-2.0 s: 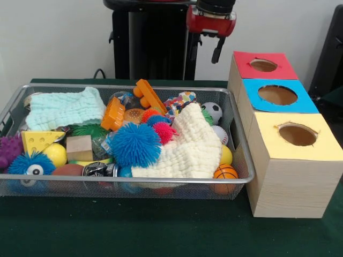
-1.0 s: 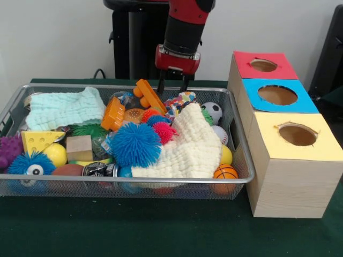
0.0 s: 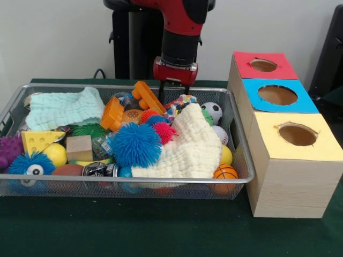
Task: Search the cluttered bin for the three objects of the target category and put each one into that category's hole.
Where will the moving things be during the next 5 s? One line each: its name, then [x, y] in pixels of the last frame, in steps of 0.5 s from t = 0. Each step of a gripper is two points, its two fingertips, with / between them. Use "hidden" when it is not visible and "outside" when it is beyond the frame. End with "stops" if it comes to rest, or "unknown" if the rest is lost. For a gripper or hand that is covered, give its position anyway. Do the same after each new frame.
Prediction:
crumpled polka-dot paper: [180, 108] [181, 108] [182, 107] [182, 107] [182, 107] [181, 109] [179, 112] [180, 117] [181, 116] [183, 105] [193, 92]
gripper: [176, 106]/[161, 104] [187, 102]/[171, 99] [200, 88]/[184, 86] [200, 84]/[183, 82] [191, 89]/[175, 86] [179, 97]/[163, 93] [177, 109]/[161, 105] [182, 125]/[166, 121] [185, 124]/[185, 124] [193, 112]/[193, 112] [206, 93]/[206, 93]

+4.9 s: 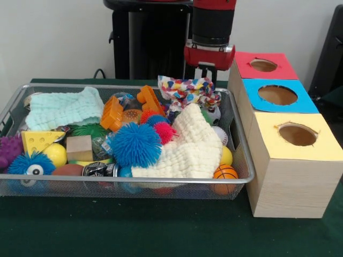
crumpled polka-dot paper: [191, 94] [200, 85] [213, 70] [225, 57] [240, 57] [258, 72] [267, 85] [270, 94] [284, 102] [292, 115] [290, 126]
gripper: [204, 95]/[204, 95] [212, 87]/[212, 87] [223, 75]/[223, 75] [239, 56]/[239, 56] [248, 60]/[248, 60] [271, 76]/[271, 76] [280, 89]/[280, 89] [281, 100]/[281, 100] [299, 107]/[299, 107] [310, 120]/[310, 120] [304, 133]/[304, 133]

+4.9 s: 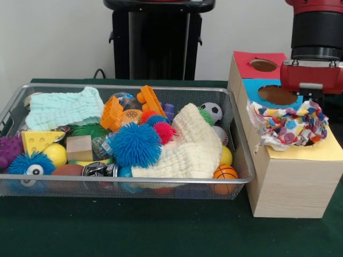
crumpled polka-dot paper: [289, 125] [290, 129] [292, 129] [293, 126] [293, 128] [288, 130] [283, 132] [281, 128] [279, 125] stops
gripper: [304, 132]/[304, 132] [312, 135]/[291, 133] [317, 135]/[292, 132] [316, 126]/[292, 122] [317, 121]/[292, 117] [313, 120]/[288, 116] [307, 119]/[282, 114] [301, 108]/[277, 103] [306, 95]/[281, 90] [307, 88]/[282, 83] [292, 80]/[292, 80]

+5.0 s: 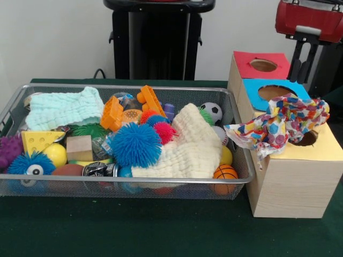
crumpled polka-dot paper: [279, 125] [279, 125] [279, 125] [279, 126] [279, 128] [281, 131] [284, 134] [287, 132] [288, 130] stops
gripper: [292, 80]/[292, 80] [288, 75]/[288, 75] [288, 80]/[288, 80] [279, 92]/[279, 92] [273, 100]/[273, 100] [280, 110]/[280, 110] [288, 121]/[288, 121] [296, 125]/[296, 125] [293, 130]/[293, 130] [289, 133]/[289, 133] [282, 142]/[282, 142]

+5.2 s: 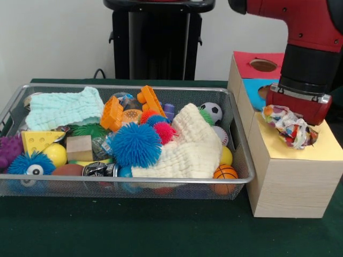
gripper: [281, 150]/[281, 150] [283, 162]/[283, 162] [290, 156]/[290, 156] [297, 148]/[297, 148] [300, 145]/[300, 145] [305, 132]/[305, 132] [311, 113]/[311, 113] [307, 107]/[307, 107] [298, 112]/[298, 112] [288, 111]/[288, 111] [276, 111]/[276, 111]

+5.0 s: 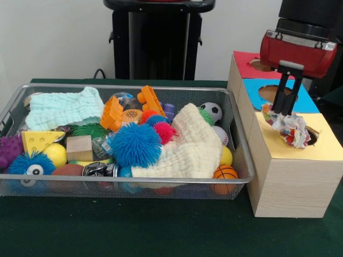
crumpled polka-dot paper: [288, 126] [288, 127] [288, 128] [289, 129] [291, 130] [295, 130] [306, 134] [315, 141] [316, 141] [314, 138] [312, 135]
gripper: [277, 111]/[277, 111] [273, 111]/[273, 111] [267, 112]/[267, 112] [261, 120]/[261, 120] [263, 122]/[263, 122] [269, 121]/[269, 121] [288, 129]/[288, 129] [305, 149]/[305, 149] [307, 149]/[307, 149] [306, 146]/[306, 146] [304, 142]/[304, 142]

